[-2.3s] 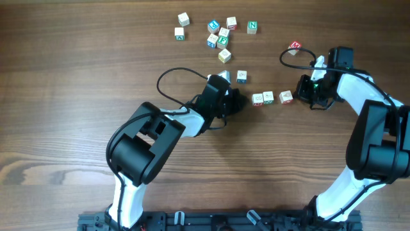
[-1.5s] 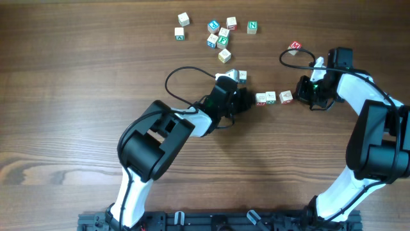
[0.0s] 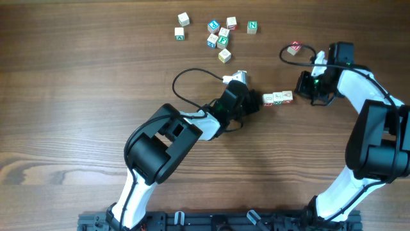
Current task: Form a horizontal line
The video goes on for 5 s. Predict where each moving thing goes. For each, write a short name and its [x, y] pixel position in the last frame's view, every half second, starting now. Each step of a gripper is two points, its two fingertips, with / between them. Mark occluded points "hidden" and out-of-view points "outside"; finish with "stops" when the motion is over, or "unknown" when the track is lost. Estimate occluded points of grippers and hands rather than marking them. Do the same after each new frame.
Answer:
robot's left gripper: [260, 99]/[260, 98] [240, 86]/[240, 86] stops
robot's right gripper: [296, 90]/[296, 90] [278, 74]/[278, 74] [273, 84]/[273, 84] [274, 89]/[274, 89] [273, 86]/[273, 86] [285, 85]/[285, 85] [285, 87]/[286, 87] [285, 88]/[286, 88] [283, 88]/[283, 88] [283, 89]/[283, 89] [281, 84]/[281, 84]

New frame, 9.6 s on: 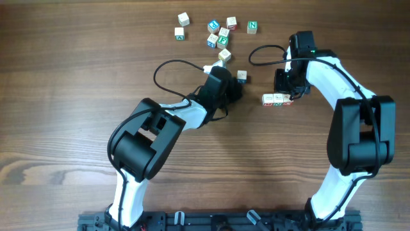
robot's left gripper: [240, 87]/[240, 87] [240, 87]/[240, 87] [240, 87]/[240, 87] [235, 86]/[235, 86] [187, 91]/[187, 91] [137, 108]/[179, 111] [136, 112]/[178, 115] stops
robot's right gripper: [282, 89]/[282, 89] [282, 90]/[282, 90] [281, 83]/[281, 83] [296, 56]/[296, 56] [336, 60]/[358, 64] [341, 114]/[389, 122] [340, 118]/[387, 127] [359, 160]/outside [343, 135]/[392, 130] [300, 116]/[340, 106] [297, 115]/[333, 110]

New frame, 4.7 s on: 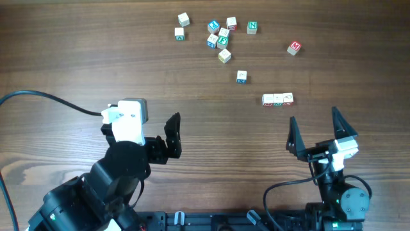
robot's left gripper: [136, 112]/[177, 115] [136, 112]/[177, 115] [136, 112]/[177, 115] [136, 112]/[177, 115] [136, 112]/[177, 115] [135, 112]/[177, 115] [98, 103]/[139, 93] [89, 114]/[118, 109] [92, 120]/[118, 112] [90, 131]/[114, 117] [90, 130]/[117, 117]
robot's right gripper: [294, 117]/[332, 107] [299, 116]/[333, 116] stops

